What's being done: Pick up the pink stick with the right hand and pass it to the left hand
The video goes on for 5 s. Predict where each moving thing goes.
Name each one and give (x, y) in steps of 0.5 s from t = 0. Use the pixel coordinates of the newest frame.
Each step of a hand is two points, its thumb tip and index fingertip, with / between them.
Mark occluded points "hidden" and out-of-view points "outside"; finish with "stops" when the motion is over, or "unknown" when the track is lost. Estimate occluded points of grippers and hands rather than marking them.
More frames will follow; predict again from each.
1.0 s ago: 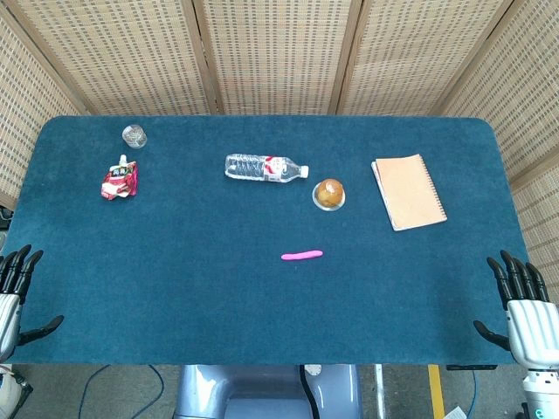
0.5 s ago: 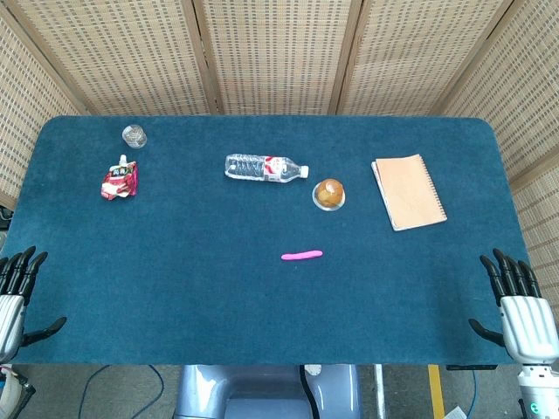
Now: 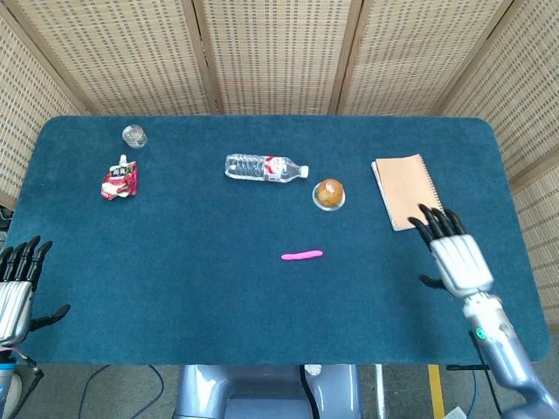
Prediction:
pink stick: (302, 255) (302, 255) (302, 255) (302, 255) (302, 255) (303, 258) (303, 258) (293, 253) (279, 244) (270, 242) (271, 241)
left robot hand: (70, 306)/(52, 242) (72, 300)/(55, 237) (71, 298)/(54, 236) (71, 300)/(53, 237) (70, 300)/(52, 237) (68, 299)/(49, 237) (70, 301)/(52, 238) (83, 287)/(73, 224) (134, 259)/(148, 201) (204, 254)/(228, 222) (243, 251)/(263, 226)
right robot hand: (419, 277)/(409, 218) (348, 248)/(340, 216) (323, 257)/(316, 235) (314, 263)/(307, 246) (307, 265)/(301, 249) (305, 264)/(301, 251) (305, 262)/(301, 252) (295, 258)/(293, 247) (279, 249)/(279, 239) (271, 247)/(271, 237) (272, 246)/(273, 237)

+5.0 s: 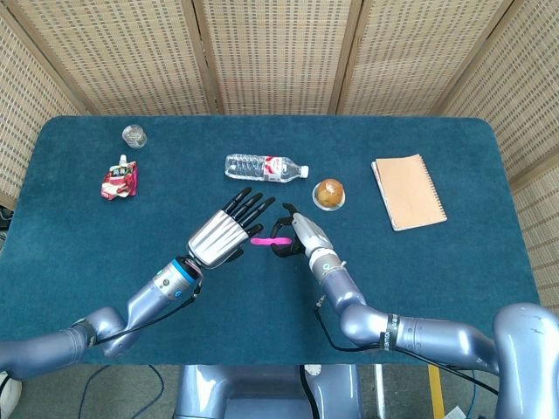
pink stick: (271, 241) (273, 244) (274, 244) (278, 243) (279, 243) (278, 245) (277, 246) (279, 247) (279, 246) (280, 243) (284, 241)
left robot hand: (243, 251)/(263, 226) (257, 250)/(274, 230) (264, 252)/(281, 233) (267, 249)/(283, 232) (269, 250)/(284, 233) (270, 250)/(286, 233) (273, 250)/(287, 233) (275, 250)/(287, 235) (277, 249)/(284, 239) (275, 246)/(283, 238) (275, 244)/(280, 236)
right robot hand: (272, 246)/(273, 237) (273, 248)/(274, 238) (274, 248)/(276, 239) (278, 247)/(280, 238) (279, 248)/(280, 238) (279, 249)/(280, 239) (279, 250)/(281, 240) (281, 249)/(282, 240) (282, 248)/(283, 240) (282, 247)/(284, 238) (286, 245)/(287, 236)

